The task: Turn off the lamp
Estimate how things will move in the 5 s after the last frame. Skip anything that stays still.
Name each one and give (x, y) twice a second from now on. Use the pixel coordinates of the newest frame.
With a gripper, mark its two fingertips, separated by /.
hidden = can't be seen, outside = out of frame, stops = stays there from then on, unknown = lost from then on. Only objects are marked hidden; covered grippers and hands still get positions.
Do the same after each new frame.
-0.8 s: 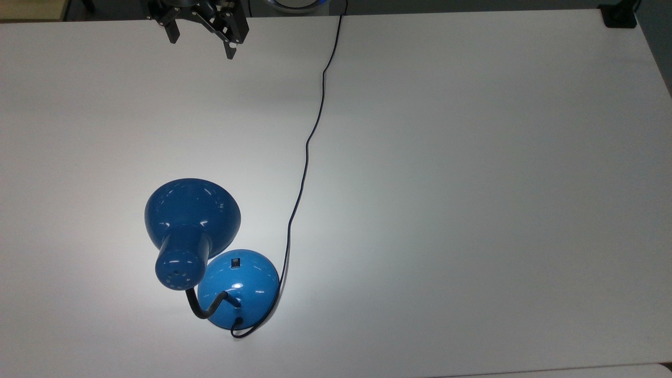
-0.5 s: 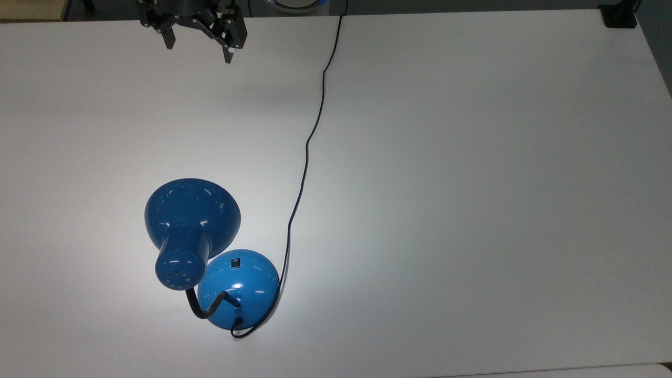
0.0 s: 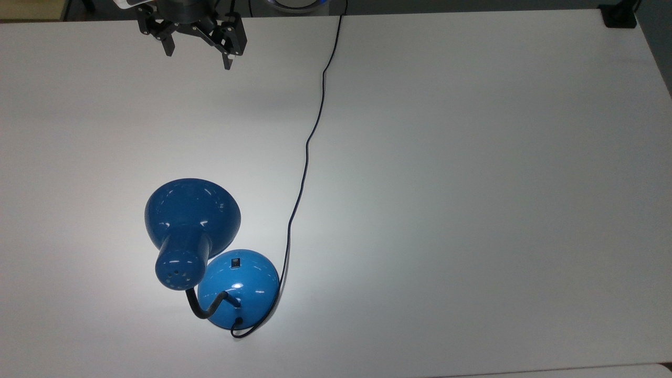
gripper: (176, 55)/(227, 66) (204, 84)/(214, 85) (213, 165)/(215, 166) (227, 221)/(228, 221) (241, 249)/(242, 249) (232, 251)/(233, 251) (233, 259)/(234, 260) stops

